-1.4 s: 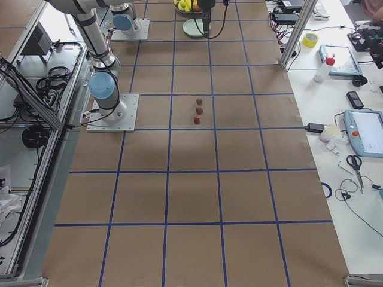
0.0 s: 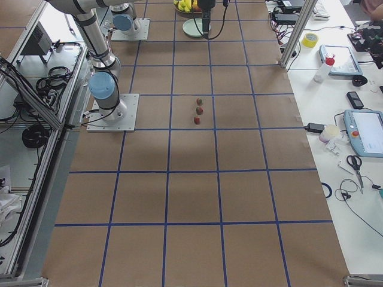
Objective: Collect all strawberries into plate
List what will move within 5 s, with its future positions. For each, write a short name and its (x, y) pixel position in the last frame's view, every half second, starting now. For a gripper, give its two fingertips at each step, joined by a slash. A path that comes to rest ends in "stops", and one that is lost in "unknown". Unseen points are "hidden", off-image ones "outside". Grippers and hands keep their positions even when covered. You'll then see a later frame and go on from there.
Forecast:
red strawberry: (199, 102) (199, 102) (199, 102) (199, 102) (199, 102) (199, 102) (199, 102) (200, 92) (200, 78) (200, 65) hidden
robot's right gripper: (207, 25)/(206, 37) (207, 25)/(206, 37) (204, 34)/(203, 46) (200, 58)/(199, 70) (202, 81)/(200, 93) (202, 92)/(201, 102) (199, 97)/(198, 104) (199, 100)/(199, 104) (203, 86)/(202, 90) (203, 64)/(202, 68) (202, 52)/(201, 56)

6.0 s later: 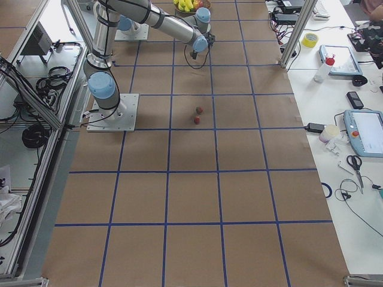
red strawberry: (199, 111) (199, 111) (199, 111) (199, 111) (199, 111) (199, 102) (198, 88) (197, 74) hidden hidden hidden
robot's left gripper: outside outside outside outside outside outside/(206, 5) (199, 30)/(201, 37) (196, 42)/(198, 50) (195, 47)/(197, 54) (194, 52)/(196, 57) (195, 53)/(195, 56)
robot's right gripper: (196, 52)/(194, 59) (207, 54)/(204, 64) (213, 67)/(210, 78) (208, 92)/(206, 104) (201, 103)/(199, 114) (199, 108)/(198, 113) (202, 96)/(201, 100) (198, 74)/(196, 78) (195, 65)/(194, 69) (196, 59)/(195, 64) (196, 59)/(195, 64)

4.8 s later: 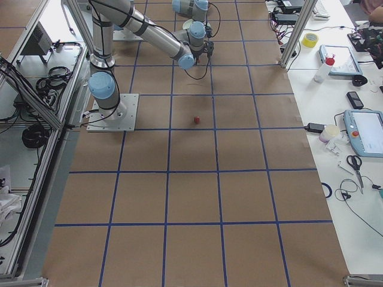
red strawberry: hidden hidden hidden hidden hidden hidden hidden hidden hidden (196, 58) (198, 47)
red strawberry: (197, 120) (197, 120) (197, 120) (197, 120) (197, 120) (197, 120) (197, 120) (197, 120) (197, 120) (197, 120) (199, 108)
robot's left gripper: (194, 54)/(194, 57) (196, 51)/(197, 53) (200, 40)/(200, 42) (201, 27)/(201, 29) (200, 27)/(200, 30) (204, 19)/(204, 25) (204, 26)/(206, 34) (199, 43)/(203, 51) (195, 51)/(198, 60) (194, 55)/(196, 62) (195, 57)/(196, 60)
robot's right gripper: (196, 59)/(195, 64) (196, 59)/(195, 63) (195, 57)/(195, 61) (195, 55)/(194, 60) (198, 50)/(196, 62) (206, 59)/(203, 71) (208, 80)/(206, 91) (203, 104)/(202, 117) (200, 112)/(198, 125) (198, 116)/(197, 125) (198, 117)/(197, 122)

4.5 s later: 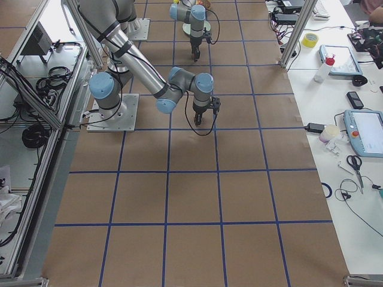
red strawberry: (196, 58) (198, 46) (200, 35) (202, 26) hidden hidden hidden hidden hidden hidden (196, 24)
red strawberry: (197, 120) (199, 108) (200, 96) (201, 83) (200, 67) (199, 56) stops
robot's left gripper: (194, 55)/(196, 62) (195, 57)/(196, 60) (202, 42)/(202, 45) (205, 24)/(204, 27) (202, 24)/(201, 26) (202, 24)/(201, 27) (208, 15)/(206, 21) (207, 18)/(207, 24) (205, 33)/(207, 39) (204, 46)/(206, 53) (201, 52)/(202, 59)
robot's right gripper: (198, 116)/(197, 125) (198, 116)/(197, 122) (202, 102)/(201, 107) (202, 77)/(201, 81) (198, 60)/(197, 65) (200, 54)/(198, 58) (200, 52)/(198, 58) (202, 49)/(201, 59) (198, 42)/(198, 52) (202, 26)/(203, 36) (215, 23)/(216, 34)

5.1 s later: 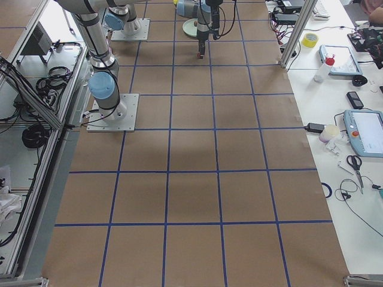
robot's left gripper: (201, 53)/(202, 60) (200, 57)/(200, 61) (200, 56)/(200, 59) (205, 49)/(205, 52) (207, 28)/(207, 31) (201, 20)/(201, 22) (202, 18)/(202, 24) (205, 0)/(206, 8) outside outside outside
robot's right gripper: (216, 23)/(217, 34) (214, 28)/(216, 40) (214, 27)/(215, 39) (213, 27)/(215, 39) (212, 27)/(214, 39) (210, 27)/(212, 39) (207, 27)/(209, 39) stops

